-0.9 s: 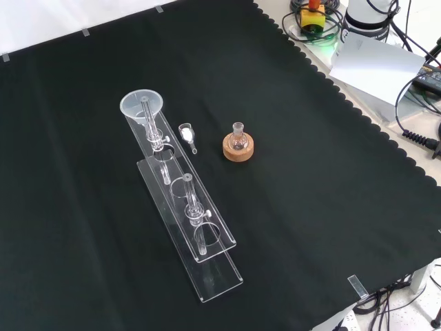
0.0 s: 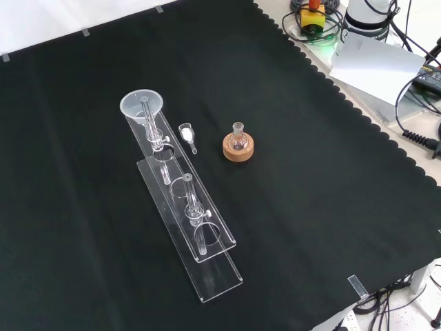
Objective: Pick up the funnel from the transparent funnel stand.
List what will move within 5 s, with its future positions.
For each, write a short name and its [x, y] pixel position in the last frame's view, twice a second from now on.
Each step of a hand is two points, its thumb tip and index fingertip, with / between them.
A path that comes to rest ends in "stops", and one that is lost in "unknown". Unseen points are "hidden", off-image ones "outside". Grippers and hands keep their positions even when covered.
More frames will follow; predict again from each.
white five-fingered robot hand: outside outside outside outside [176, 37]/[121, 24] [176, 61]/[114, 48] [173, 85]/[111, 77] [176, 95]/[111, 89] [179, 103]/[113, 101] [180, 108]/[113, 108] [177, 111]/[111, 110]

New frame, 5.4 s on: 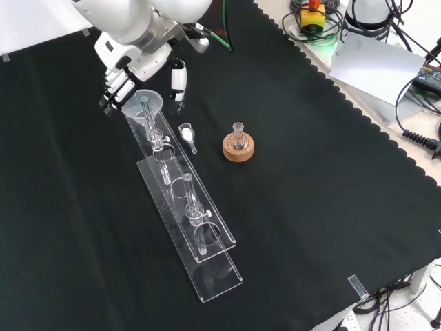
translucent plastic funnel: [143, 110] [143, 110] [143, 110] [142, 110] [143, 110] [144, 110] [144, 110] [146, 109] [155, 103] [161, 90] [144, 54]
white five-fingered robot hand: [175, 112]/[109, 112] [175, 112]/[109, 114] [175, 112]/[110, 116] [172, 111]/[110, 116] [173, 112]/[112, 117] [175, 111]/[112, 118] [176, 111]/[112, 120] [177, 110]/[114, 118] [184, 105]/[124, 110] [190, 93]/[128, 94] [174, 61]/[109, 52]

